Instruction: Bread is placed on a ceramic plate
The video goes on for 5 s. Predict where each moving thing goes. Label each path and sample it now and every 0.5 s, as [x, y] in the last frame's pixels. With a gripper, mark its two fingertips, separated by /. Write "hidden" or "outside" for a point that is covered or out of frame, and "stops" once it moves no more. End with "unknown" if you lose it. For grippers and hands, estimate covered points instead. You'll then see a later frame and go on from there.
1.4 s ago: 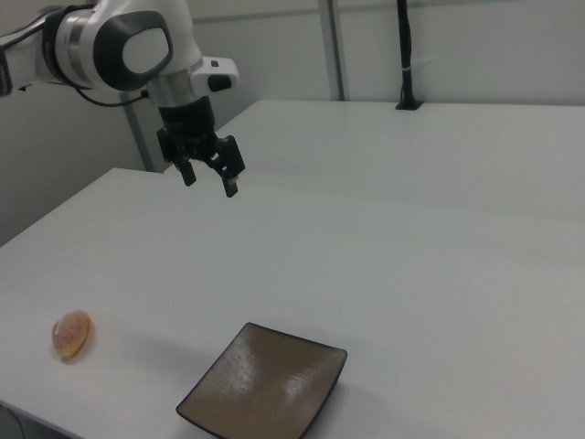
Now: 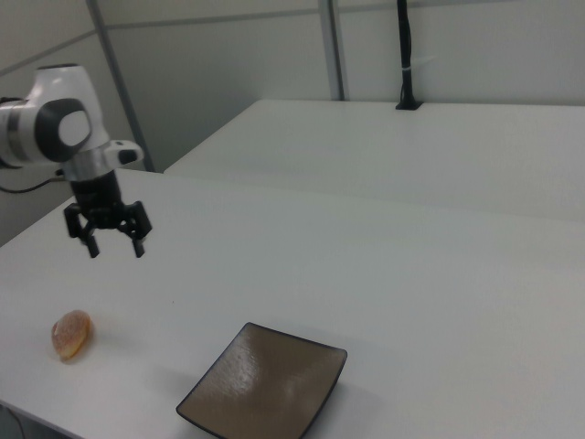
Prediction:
oval bread roll: [71, 335] [71, 335] [71, 335] [71, 335] [78, 315] [97, 299] [147, 290] [197, 282] [227, 310] [256, 340] [266, 372]
gripper: [141, 256]/[100, 256] [89, 288]/[45, 296] [78, 308]/[34, 316] [86, 333]/[48, 343] [79, 334]/[61, 338] [105, 296]/[86, 299] [167, 277]/[149, 278] [209, 289]/[191, 288] [259, 315]/[240, 313] [279, 352]/[255, 349] [283, 369]/[249, 365]

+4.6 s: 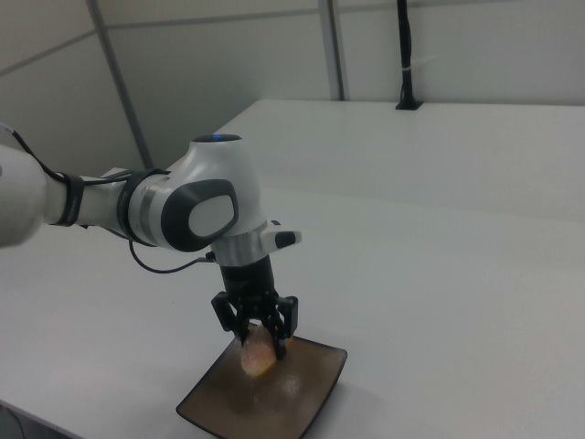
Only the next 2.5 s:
oval bread roll: [264, 348] [266, 380] stops
gripper: [281, 356]/[253, 353] [284, 369]/[248, 364] [294, 351]/[247, 347] [302, 254]/[259, 243] [252, 204]/[213, 194] [233, 214]/[196, 205]

